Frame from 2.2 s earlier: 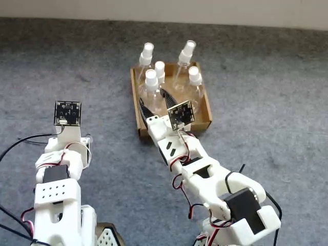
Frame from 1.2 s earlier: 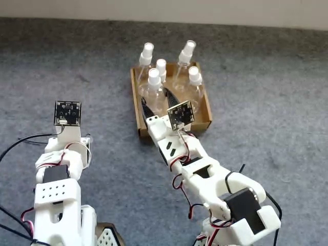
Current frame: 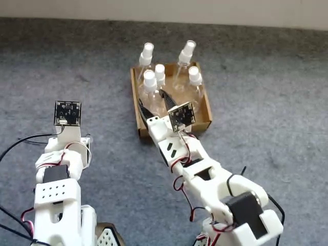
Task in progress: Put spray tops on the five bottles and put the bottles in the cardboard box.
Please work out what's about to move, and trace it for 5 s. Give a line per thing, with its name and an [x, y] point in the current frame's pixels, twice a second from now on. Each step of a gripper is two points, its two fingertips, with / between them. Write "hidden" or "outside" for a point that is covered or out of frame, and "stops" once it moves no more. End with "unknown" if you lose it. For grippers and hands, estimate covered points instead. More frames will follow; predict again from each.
clear plastic bottle: [152, 101] [191, 105] [215, 107] hidden hidden hidden hidden hidden hidden hidden hidden
white spray top with tube: [150, 85] [191, 85] [229, 100] [255, 133] [261, 138] [258, 138] [255, 138] [255, 139] [265, 137] [262, 130] [239, 129]
left gripper: [71, 139]/[82, 138] [71, 139]/[82, 138] [71, 140]/[82, 139] [71, 141]/[82, 140] [71, 141]/[82, 140] [71, 141]/[82, 140] [71, 141]/[82, 140] [73, 140]/[85, 140] [99, 135]/[112, 140] [117, 127]/[130, 136] [115, 124]/[127, 132]
right gripper: [139, 99]/[160, 90] [176, 102]/[200, 95] [214, 118]/[238, 115] [248, 147]/[269, 149] [256, 157]/[276, 159] [249, 166]/[269, 164] [243, 173]/[262, 167] [245, 174]/[265, 170] [269, 174]/[288, 169] [269, 166]/[287, 156] [239, 168]/[254, 153]

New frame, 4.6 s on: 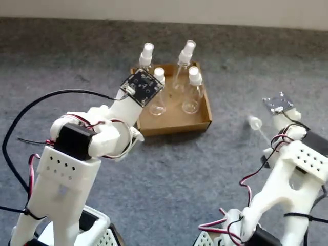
white spray top with tube: [259, 128] [234, 129] [233, 130] [233, 130] [233, 130] [233, 130] [233, 130] [233, 130] [227, 129] hidden hidden
left gripper: [118, 126]/[130, 134] [114, 123]/[127, 132] [102, 121]/[115, 128] [126, 121]/[139, 129] [150, 121]/[162, 130] [176, 121]/[186, 131] [203, 119]/[213, 131] [230, 117]/[240, 131] [229, 121]/[235, 129] [231, 117]/[237, 125] [249, 92]/[256, 101]
right gripper: [264, 163]/[282, 153] [233, 169]/[247, 153] [220, 196]/[231, 178] [255, 169]/[268, 160] [289, 142]/[306, 143] [310, 128]/[327, 136] [311, 136]/[327, 144] [313, 143]/[327, 151] [311, 144]/[327, 152] [306, 145]/[326, 152] [299, 134]/[320, 140]

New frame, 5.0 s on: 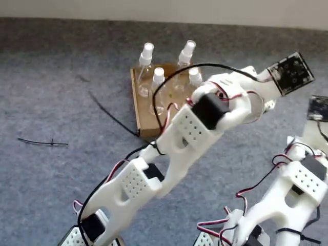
clear plastic bottle: hidden [225, 101] [153, 104] [131, 135] [128, 143] [129, 144] [129, 144] [129, 144] [135, 141] stops
white spray top with tube: hidden [154, 28] [54, 23] [53, 24] [25, 53] [67, 56] [96, 47] [115, 62] [124, 92] [121, 111] [122, 120]
left gripper: [249, 92]/[256, 101] [150, 0]/[177, 0] [45, 0]/[72, 0] [45, 0]/[71, 0] [9, 36]/[44, 35] [55, 44]/[83, 46] [86, 32]/[110, 34] [106, 51]/[128, 52] [116, 85]/[135, 86] [120, 96]/[140, 98] [117, 95]/[140, 98]
right gripper: [299, 134]/[320, 140] [214, 103]/[238, 97] [139, 108]/[160, 91] [112, 139]/[131, 117] [108, 148]/[126, 125] [109, 149]/[126, 126] [109, 149]/[126, 126] [109, 149]/[126, 126] [116, 142]/[136, 122] stops

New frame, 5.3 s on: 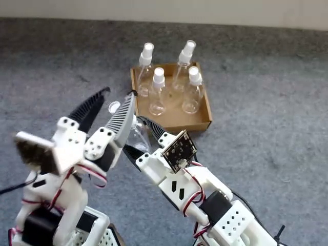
clear plastic bottle: [137, 137] [137, 139] [139, 137] [145, 128] [151, 110] stops
white spray top with tube: [127, 119] [128, 121] [131, 119] [140, 110] [148, 97] [150, 94] stops
left gripper: [109, 89]/[135, 92] [101, 89]/[126, 91] [80, 90]/[105, 89] [40, 93]/[67, 88] [63, 115]/[83, 109] [67, 119]/[87, 113] stops
right gripper: [117, 137]/[138, 117] [117, 138]/[138, 118] [120, 135]/[141, 116] [128, 127]/[151, 109] [134, 105]/[159, 89] [136, 102]/[160, 89] [136, 103]/[159, 92] stops

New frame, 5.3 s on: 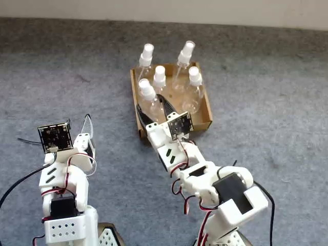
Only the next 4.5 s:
clear plastic bottle: [152, 109] [154, 110] [156, 111] [159, 112] [159, 112] [152, 116] stops
white spray top with tube: [148, 94] [151, 95] [154, 95] [157, 96] [157, 95] [150, 101] stops
left gripper: [69, 119]/[88, 115] [69, 119]/[88, 115] [69, 119]/[88, 115] [69, 119]/[88, 115] [69, 119]/[88, 115] [69, 119]/[88, 115] [69, 119]/[88, 115] [70, 136]/[84, 133] [71, 152]/[80, 151] [71, 165]/[77, 166]
right gripper: [137, 104]/[157, 94] [139, 105]/[162, 94] [141, 105]/[166, 93] [142, 106]/[171, 93] [142, 105]/[171, 92] [135, 99]/[165, 84] [136, 121]/[167, 103] [165, 137]/[188, 125] [193, 153]/[209, 148] [216, 166]/[225, 166]

